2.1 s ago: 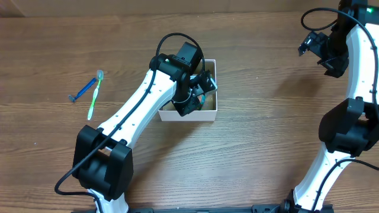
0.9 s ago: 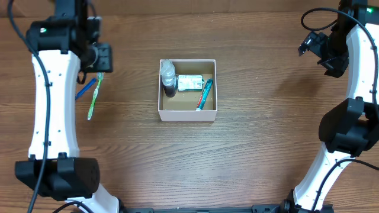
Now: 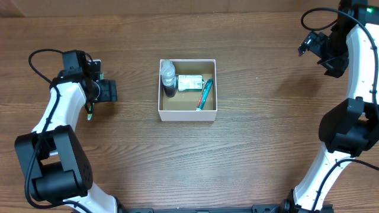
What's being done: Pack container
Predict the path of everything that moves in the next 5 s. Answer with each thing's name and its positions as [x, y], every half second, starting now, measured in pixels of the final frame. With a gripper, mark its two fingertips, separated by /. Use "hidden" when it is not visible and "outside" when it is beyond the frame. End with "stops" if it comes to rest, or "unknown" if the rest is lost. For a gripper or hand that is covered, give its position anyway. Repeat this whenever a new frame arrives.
green toothbrush: [95, 95] [96, 95] [102, 95] [107, 88] [110, 75] [150, 44] [181, 75] [183, 100] stops
robot's left gripper: [91, 94]/[115, 92] [91, 99]/[115, 97] [102, 99]/[109, 99] [108, 102]/[109, 102] [110, 78]/[111, 78] [150, 50]/[151, 51] [177, 78]/[178, 80] [181, 89]/[184, 93] [181, 72]/[187, 79] [92, 60]/[108, 60] [63, 88]/[86, 83]

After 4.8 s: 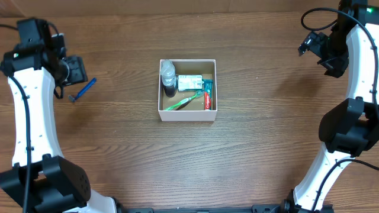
blue razor: [82, 90] [82, 90] [82, 90] [83, 90] [84, 91] hidden hidden hidden [83, 104] hidden hidden
robot's left gripper: [62, 80]/[83, 75] [76, 94]/[97, 92] [78, 87]/[99, 89] [76, 80]/[99, 84] [86, 84]/[106, 87] [87, 86]/[106, 89] [92, 97]/[107, 99] [88, 99]/[105, 98] [78, 96]/[97, 89] [83, 103]/[96, 92] [93, 114]/[98, 97]

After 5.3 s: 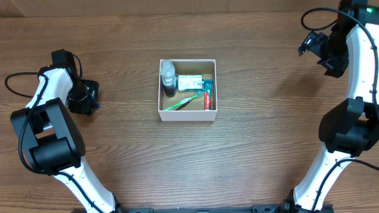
blue razor: [83, 105] [83, 105] [92, 100] [105, 85] [117, 67] [141, 49] [177, 67] [195, 88] [189, 104] stops
robot's left gripper: [92, 112]/[96, 96] [94, 107]/[94, 106] [96, 106]/[97, 105] [111, 102]/[112, 102] [121, 76]/[121, 75] [142, 60]/[143, 59] [189, 80]/[191, 81] [180, 94]/[183, 96] [177, 92]/[185, 99] [172, 74]/[197, 92] [114, 108]/[154, 119]

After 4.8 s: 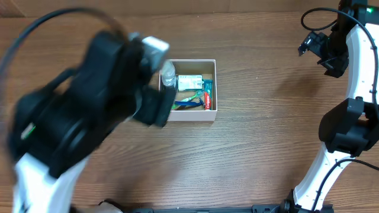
robot's left gripper: [135, 82]/[172, 98] [113, 131]/[149, 133] [128, 133]/[160, 133] [162, 132]/[189, 140] [169, 133]/[195, 148] [163, 132]/[186, 151] [145, 130]/[170, 146] [122, 123]/[151, 134] [110, 121]/[142, 130] [106, 122]/[139, 129] [106, 122]/[139, 129]

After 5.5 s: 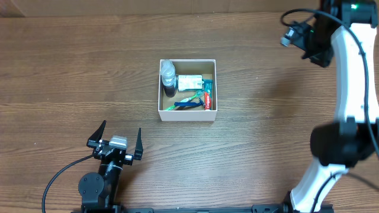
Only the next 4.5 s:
robot's right gripper: [281, 45]/[310, 59] [229, 78]/[266, 75] [293, 84]/[324, 89] [286, 100]/[315, 94] [273, 114]/[300, 108] [269, 118]/[295, 113] [269, 119]/[294, 119] [267, 121]/[298, 118] stops

